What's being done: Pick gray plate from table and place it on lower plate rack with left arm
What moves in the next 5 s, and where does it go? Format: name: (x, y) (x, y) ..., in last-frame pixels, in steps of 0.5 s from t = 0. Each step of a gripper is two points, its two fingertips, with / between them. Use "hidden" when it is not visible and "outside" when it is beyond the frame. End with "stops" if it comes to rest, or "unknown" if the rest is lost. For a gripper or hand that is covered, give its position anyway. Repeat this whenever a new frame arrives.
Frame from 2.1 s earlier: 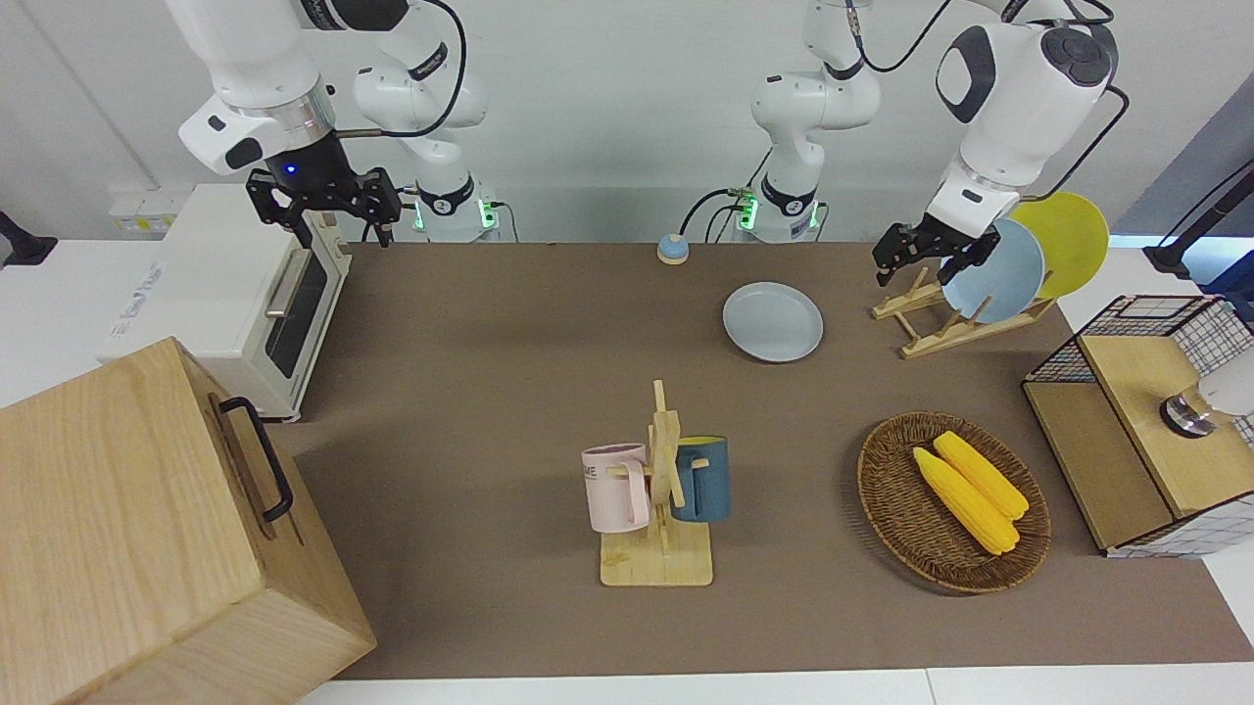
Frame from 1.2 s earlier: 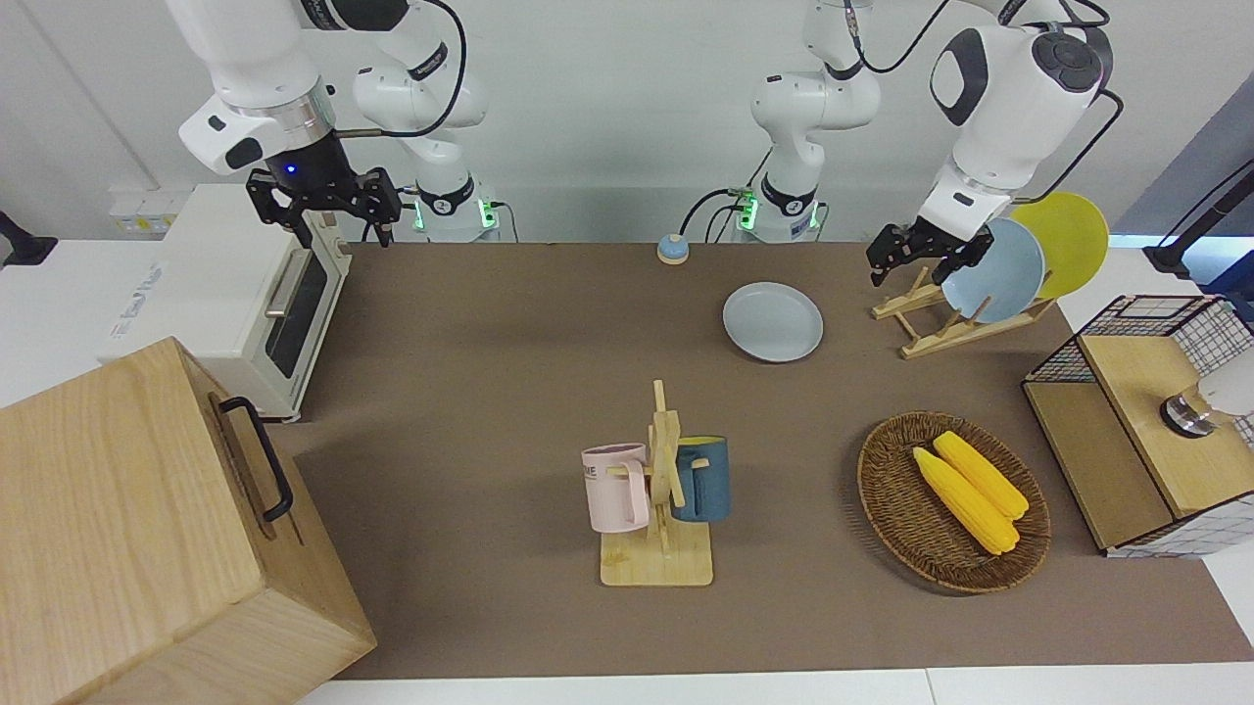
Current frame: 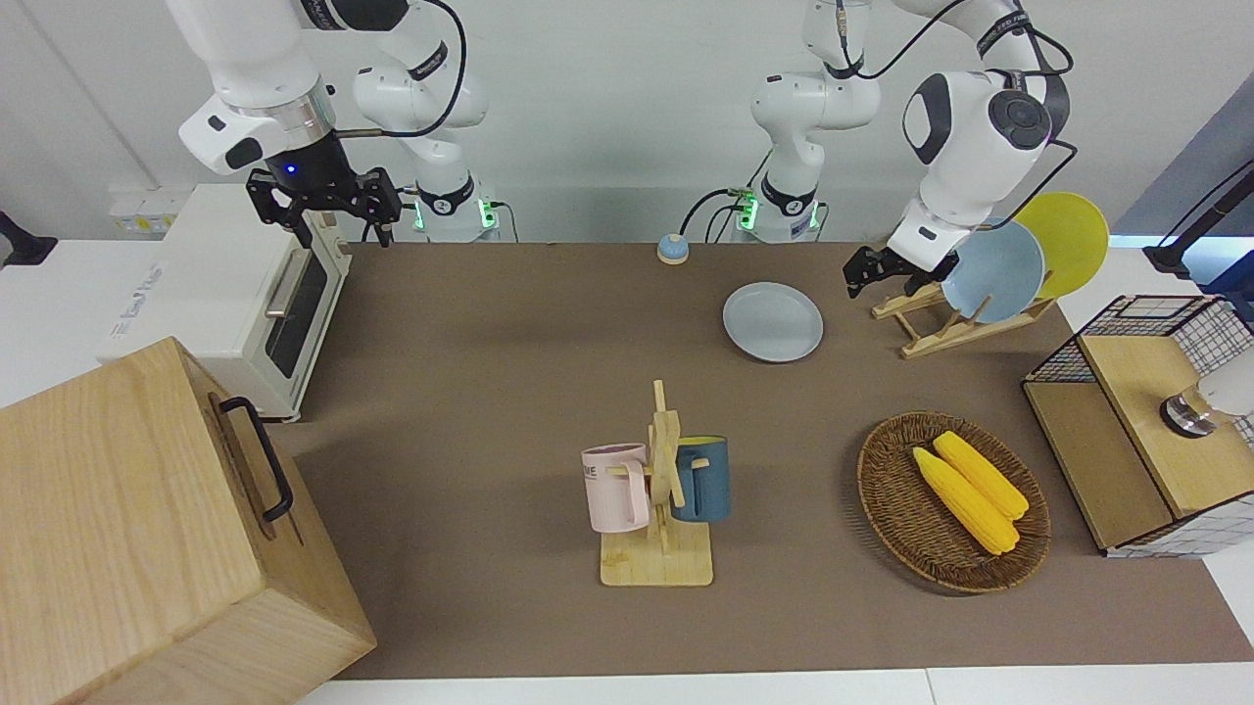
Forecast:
gray plate: (772, 321) (772, 321) (772, 321) (772, 321) (772, 321) (768, 325) (766, 331) (771, 324) (793, 299) (835, 267) (889, 238)
robot's left gripper: (844, 302)/(894, 299) (818, 316)/(865, 314) (802, 322)/(848, 320) (795, 333)/(840, 331) (800, 338)/(826, 337) (810, 338)/(816, 338) (811, 336)/(812, 336) (817, 326)/(818, 326) (839, 292)/(840, 292) (878, 258)/(879, 258) (946, 218)/(947, 218)

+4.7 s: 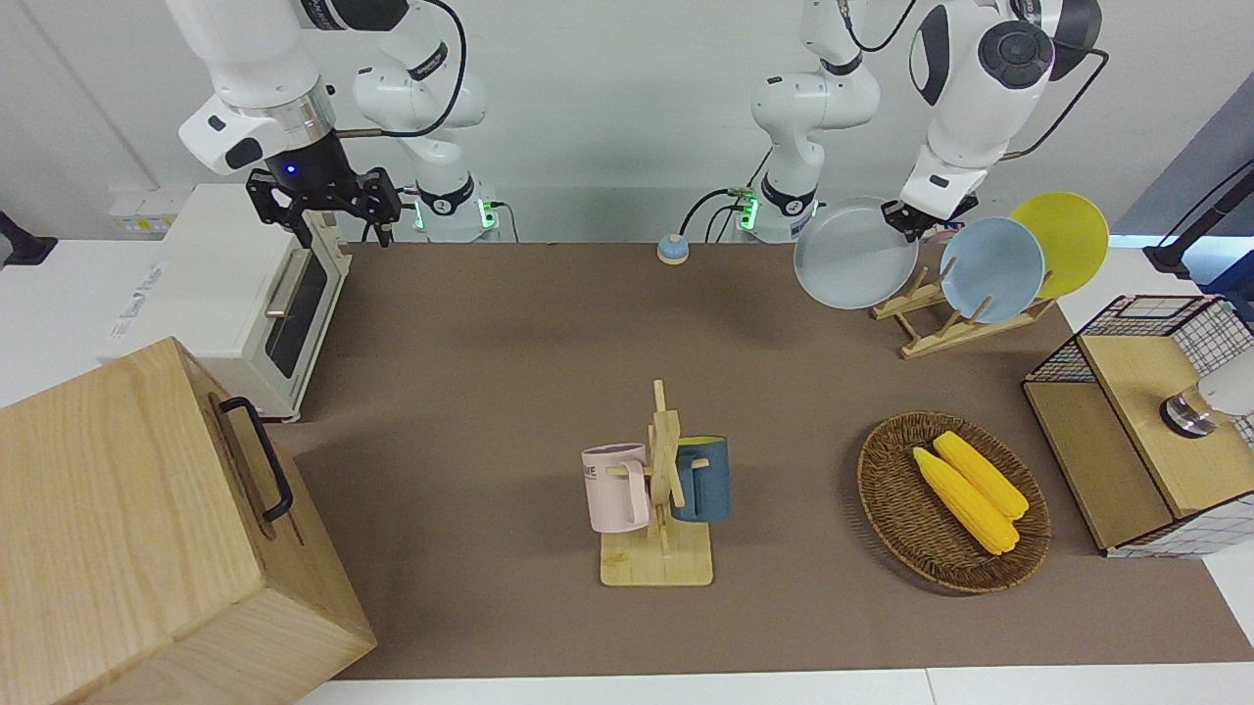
gray plate: (856, 255) (915, 225) (939, 221) (955, 222) (942, 246) (938, 266) (934, 286) (933, 294) stops
robot's left gripper: (910, 238)/(911, 237) (970, 197)/(971, 197) (1006, 173)/(1007, 172) (1007, 179)/(1008, 179) (985, 205)/(986, 205) (975, 230)/(976, 230) (970, 253)/(971, 252) (970, 258)/(971, 258) (964, 264)/(975, 257) (947, 276)/(996, 244) (929, 282)/(980, 247)

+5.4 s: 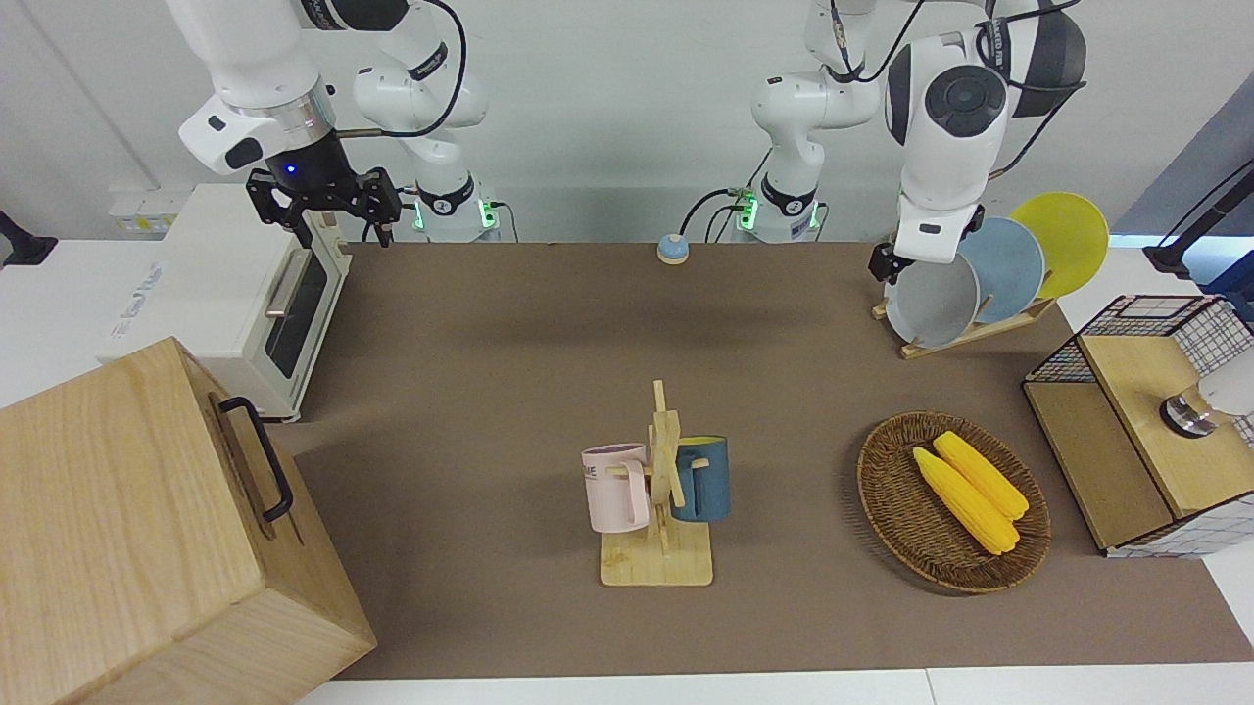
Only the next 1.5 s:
robot's left gripper: (897, 279)/(950, 249) (860, 263)/(919, 254) (848, 262)/(910, 262) (845, 261)/(907, 265)

